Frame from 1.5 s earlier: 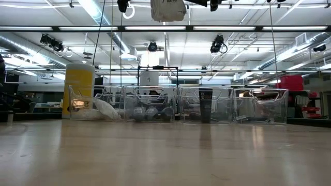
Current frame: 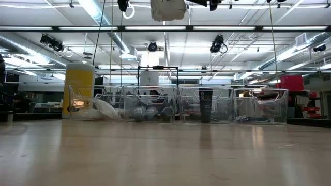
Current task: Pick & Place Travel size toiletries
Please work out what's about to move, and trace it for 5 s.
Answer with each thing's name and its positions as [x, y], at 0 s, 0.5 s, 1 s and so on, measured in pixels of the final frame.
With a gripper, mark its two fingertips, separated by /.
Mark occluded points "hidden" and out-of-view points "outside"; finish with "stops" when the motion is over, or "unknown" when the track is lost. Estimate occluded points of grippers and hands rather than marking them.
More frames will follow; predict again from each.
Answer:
white vanity pack bag: [168, 6] [162, 16] [156, 27] [149, 37] [136, 49] [125, 60] [117, 68] [108, 76] [104, 79] [98, 91] [93, 103]
robot's left gripper: outside outside [148, 5]/[148, 5] [140, 19]/[140, 19] [132, 31]/[132, 31] [123, 42]/[123, 42] [113, 53]/[113, 53] [107, 61]/[107, 61] [105, 63]/[105, 63] [103, 62]/[103, 63] [100, 62]/[105, 63]
robot's right gripper: outside outside outside outside/[188, 2] outside/[188, 4] outside/[188, 3] [189, 9]/[189, 11] stops

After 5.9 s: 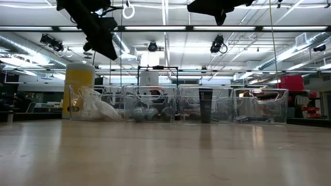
robot's left gripper: [113, 60]/[115, 59] [136, 34]/[136, 34] [142, 18]/[142, 17] [142, 14]/[142, 13] [142, 12]/[142, 12] [141, 13]/[141, 13] [141, 14]/[141, 14] [141, 14]/[141, 14] [142, 11]/[142, 11] [144, 22]/[144, 22] [114, 48]/[114, 48]
robot's right gripper: [189, 9]/[189, 9] outside outside [256, 22]/[255, 22] [265, 29]/[265, 29] [271, 38]/[271, 38] [272, 43]/[272, 43] [269, 43]/[268, 43] stops

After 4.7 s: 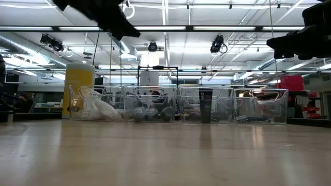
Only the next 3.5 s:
robot's left gripper: [141, 32]/[141, 32] [95, 55]/[95, 55] [75, 64]/[75, 64] [70, 55]/[70, 55] [72, 35]/[71, 34] [72, 31]/[71, 31] stops

